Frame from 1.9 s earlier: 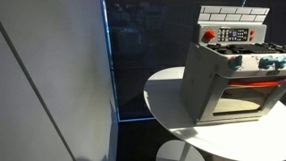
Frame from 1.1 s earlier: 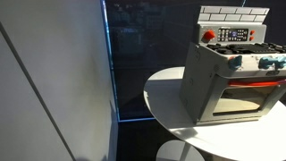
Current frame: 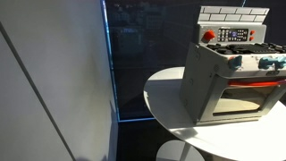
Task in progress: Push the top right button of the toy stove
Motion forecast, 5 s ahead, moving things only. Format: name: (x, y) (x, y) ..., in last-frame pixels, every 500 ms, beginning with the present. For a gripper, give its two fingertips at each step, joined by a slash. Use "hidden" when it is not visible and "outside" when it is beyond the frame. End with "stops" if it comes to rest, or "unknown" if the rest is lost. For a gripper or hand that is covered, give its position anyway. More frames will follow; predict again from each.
black robot gripper: outside outside outside (279, 11)/(284, 13) (279, 17)/(284, 20) (280, 21)/(284, 24) (279, 25)/(284, 27) (275, 27)/(284, 29) (269, 28)/(284, 31) (264, 29)/(284, 31) (260, 29)/(284, 32)

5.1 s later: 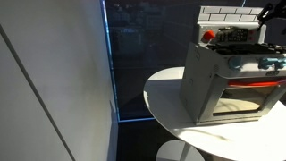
black robot gripper: (258, 30)/(283, 33) (256, 32)/(282, 35) (257, 32)/(282, 35) (255, 33)/(281, 37) (254, 33)/(280, 36) stops

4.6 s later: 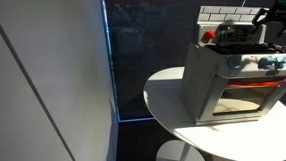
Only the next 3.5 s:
black robot gripper: (253, 34)/(278, 37) (253, 33)/(278, 36) (252, 33)/(277, 36) (252, 33)/(277, 36) (254, 32)/(279, 35) (265, 31)/(284, 35) outside outside

